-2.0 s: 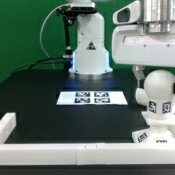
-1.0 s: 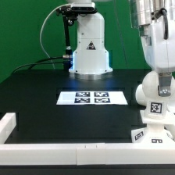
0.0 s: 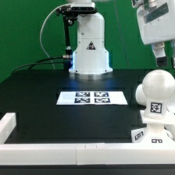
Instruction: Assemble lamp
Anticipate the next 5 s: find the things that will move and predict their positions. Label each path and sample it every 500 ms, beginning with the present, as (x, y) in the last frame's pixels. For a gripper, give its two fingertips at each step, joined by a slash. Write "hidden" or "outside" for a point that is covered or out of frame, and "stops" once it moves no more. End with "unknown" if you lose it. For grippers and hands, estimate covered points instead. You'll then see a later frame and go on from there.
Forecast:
gripper: (163, 66)/outside (166, 59)/outside (168, 54)/outside (154, 65)/outside (152, 67)/outside (154, 70)/outside (152, 72)/outside (143, 75)/(169, 74) (146, 80)/(173, 83) (149, 82)/outside (148, 84)/(173, 88)

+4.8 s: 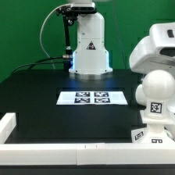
white lamp shade: (160, 98) (160, 98) (160, 98) (159, 97) (155, 90) (151, 83) (127, 72) (112, 73) (99, 73) (89, 75) (73, 87)
gripper: (148, 84)/(173, 88) (149, 85)/outside (147, 89)/(172, 95) (156, 91)/(162, 93) (150, 84)/(151, 84) (149, 84)/(151, 84) (117, 70)/(119, 69) (111, 73)/(113, 73) (91, 73)/(92, 72) (86, 73)/(88, 73) (72, 85)/(73, 84)

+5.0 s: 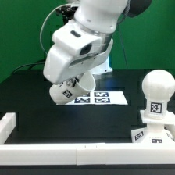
white lamp shade: (73, 87) (76, 78) (78, 70) (80, 63) (74, 67) (69, 70) (52, 80) (41, 88) (42, 93) (45, 99) (50, 103)
gripper: (72, 85)/(73, 84) (87, 86)/(87, 86) (102, 87)/(102, 87) (98, 46)/(98, 46) (88, 36)/(87, 37) (88, 60)/(87, 60) (73, 68)/(72, 68) (63, 79)/(62, 79) (62, 85)/(61, 85) (65, 93)/(64, 93) (69, 96)/(68, 96)

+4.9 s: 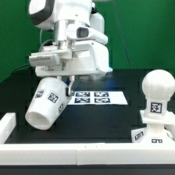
white lamp shade: (49, 103) (53, 105) (53, 106) (49, 109) (54, 110) (58, 111) (56, 110) (52, 109) (49, 108) (54, 109) (57, 110)
gripper: (68, 95)/(67, 95) (74, 100)/(72, 100) (76, 102)/(74, 101) (86, 103)/(64, 100) (86, 103)/(63, 100) (92, 98)/(69, 95) (103, 91)/(78, 89) (107, 82)/(81, 81) (103, 89)/(79, 82) (92, 79)/(76, 64) (63, 69)/(63, 46)

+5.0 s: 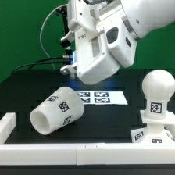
white lamp bulb: (158, 94) (158, 94) (156, 94) (156, 94) (154, 94) (152, 94) (150, 94) stops
white lamp base: (155, 132) (155, 132) (154, 132) (153, 132) (151, 132) (149, 132) (147, 132) stops
white lamp shade: (57, 110) (53, 109) (50, 109) (51, 109) (53, 109) (54, 110) (53, 109) (51, 109) (50, 109) stops
gripper: (63, 69)/(63, 46) (48, 60)/(61, 37) (36, 45)/(58, 26) (36, 45)/(58, 26) (33, 36)/(57, 19) (33, 36)/(57, 19) (33, 36)/(57, 19) (40, 15)/(66, 0) outside outside outside

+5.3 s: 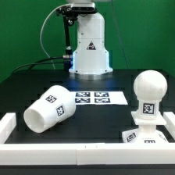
gripper: outside outside outside outside/(52, 2) outside/(48, 4) (27, 56)/(64, 53) (26, 59)/(62, 56) (30, 74)/(62, 72) (31, 71)/(60, 73) (29, 68)/(55, 77) (24, 79)/(50, 88)

